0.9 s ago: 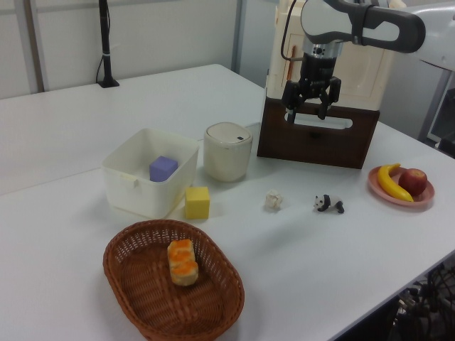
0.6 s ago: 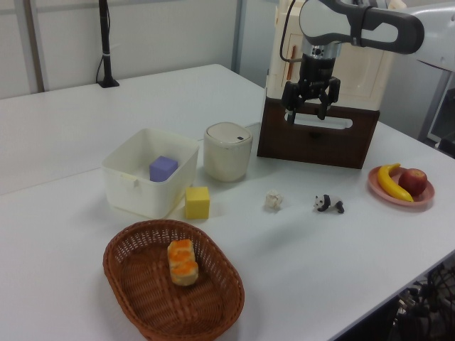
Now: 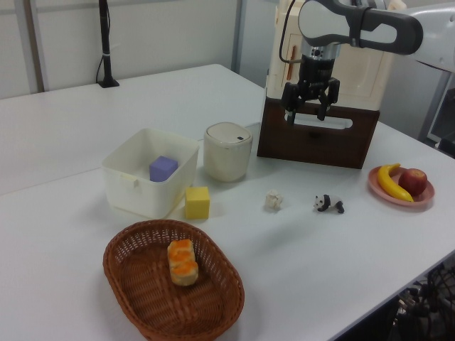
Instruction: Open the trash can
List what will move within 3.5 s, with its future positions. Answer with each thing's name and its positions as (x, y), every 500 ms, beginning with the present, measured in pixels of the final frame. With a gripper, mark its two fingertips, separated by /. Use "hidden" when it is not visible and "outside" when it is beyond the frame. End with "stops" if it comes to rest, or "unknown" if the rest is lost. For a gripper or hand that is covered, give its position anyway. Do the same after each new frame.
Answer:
gripper: (319, 120)/(291, 124) (316, 122)/(289, 127) (302, 130)/(277, 135) (255, 126)/(251, 127) (233, 133)/(233, 133) (231, 137)/(231, 137) (259, 126)/(254, 127) (296, 112)/(270, 117)

